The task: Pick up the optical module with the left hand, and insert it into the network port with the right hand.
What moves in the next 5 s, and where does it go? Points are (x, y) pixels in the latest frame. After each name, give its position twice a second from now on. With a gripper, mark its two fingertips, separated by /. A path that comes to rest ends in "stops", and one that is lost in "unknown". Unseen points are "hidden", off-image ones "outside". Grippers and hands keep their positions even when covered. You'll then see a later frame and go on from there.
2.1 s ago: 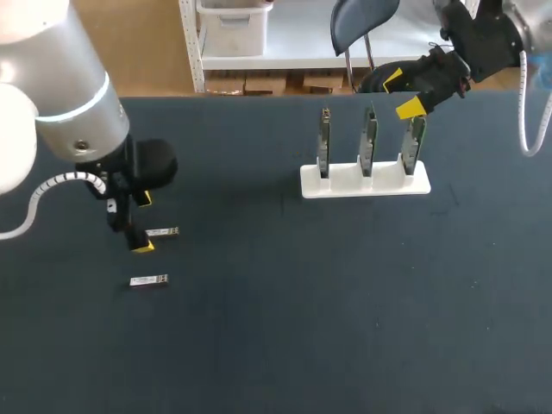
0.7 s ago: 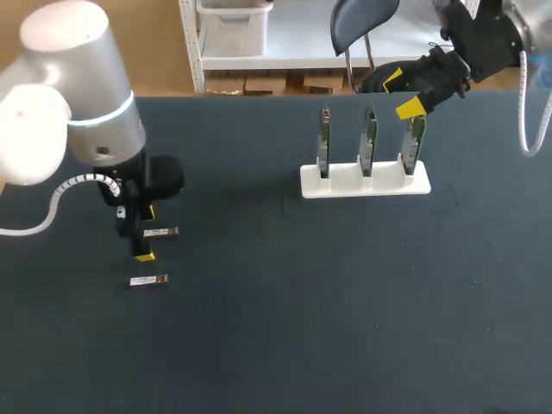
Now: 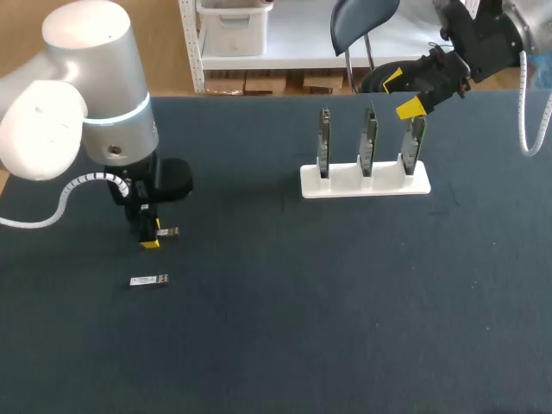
small silver optical module: (161, 232) (182, 167) (203, 101) (268, 38) (340, 36) (364, 48) (371, 58) (377, 69) (381, 77) stops
robot's left gripper: (154, 233)/(153, 246) (162, 229)/(162, 234) (183, 127)/(185, 131) (266, 39)/(269, 43) (343, 44)/(344, 48) (367, 61)/(368, 65) (371, 71)/(372, 76) (376, 81)/(377, 85) (381, 87)/(383, 92) stops

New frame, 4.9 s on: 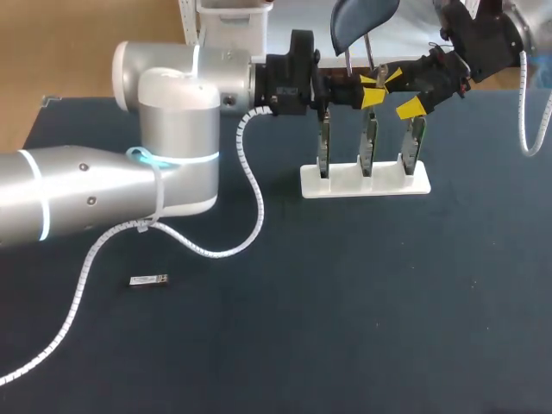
robot's left gripper: (380, 89)/(382, 94) (380, 88)/(381, 92) (380, 90)/(381, 94) (380, 90)/(381, 94) (380, 90)/(381, 94) (380, 90)/(381, 94) (380, 90)/(381, 94) (380, 90)/(381, 94) (379, 89)/(380, 94) (378, 82)/(384, 102) (367, 83)/(377, 113)
robot's right gripper: (398, 113)/(386, 89) (398, 113)/(386, 89) (398, 113)/(386, 89) (399, 107)/(387, 82) (400, 83)/(387, 54) (388, 87)/(376, 58) (383, 84)/(373, 58) (381, 84)/(373, 58) (378, 75)/(375, 68) stops

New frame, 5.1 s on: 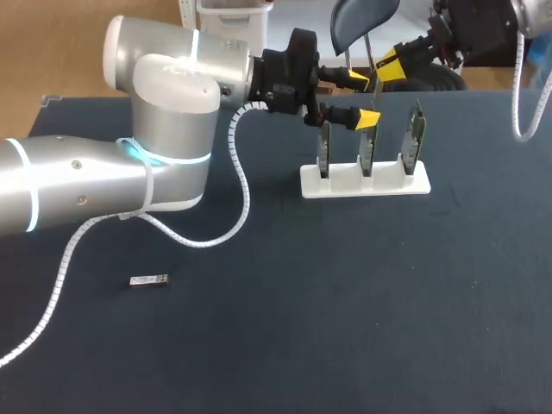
robot's left gripper: (366, 85)/(376, 117) (353, 84)/(361, 116) (359, 92)/(369, 121) (356, 95)/(366, 123) (357, 99)/(366, 127) (357, 99)/(366, 126) (357, 99)/(365, 126) (357, 99)/(365, 126) (358, 102)/(365, 131) stops

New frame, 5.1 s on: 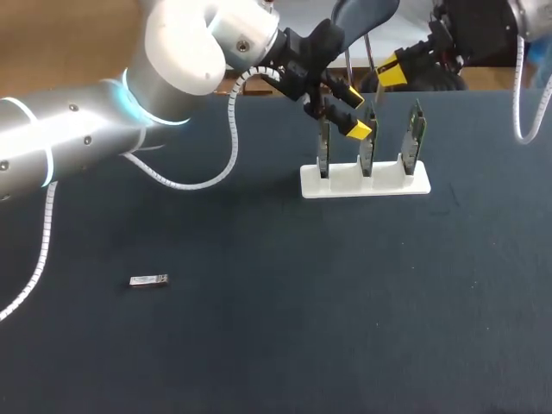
small silver optical module: (380, 89) (377, 93) (375, 97) (374, 97) (374, 96) (375, 99) stops
robot's right gripper: (380, 79)/(379, 75) (376, 85)/(375, 81) (374, 92)/(372, 88) (372, 91)/(371, 87) (370, 89)/(368, 84) (372, 92)/(371, 87) (373, 95)/(372, 90) (373, 91)/(371, 86) (374, 93)/(372, 88) stops

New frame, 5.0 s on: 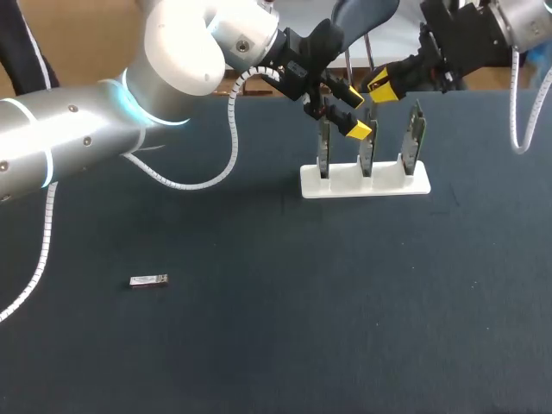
robot's right gripper: (373, 96)/(372, 91) (373, 94)/(372, 89) (373, 92)/(372, 87) (373, 94)/(372, 89) (371, 93)/(369, 87) (372, 95)/(371, 89) (371, 93)/(370, 88) (372, 93)/(370, 88) (373, 97)/(371, 92) (371, 100)/(369, 88) (384, 98)/(376, 68)

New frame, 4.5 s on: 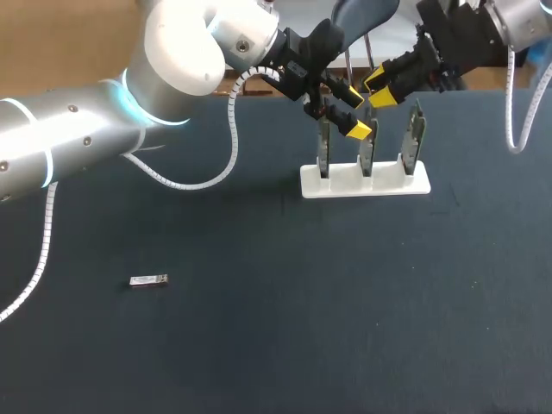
small silver optical module: (373, 104) (373, 105) (373, 105) (373, 105) (372, 108) (372, 116) (372, 122) stops
robot's right gripper: (371, 100)/(369, 88) (384, 98)/(376, 68) (379, 83)/(376, 71) (373, 79)/(373, 78) (372, 87)/(372, 87) (371, 102)/(371, 102) (371, 108)/(371, 108) (375, 90)/(375, 90) (436, 82)/(436, 82) (444, 96)/(444, 95) (438, 99)/(438, 99)

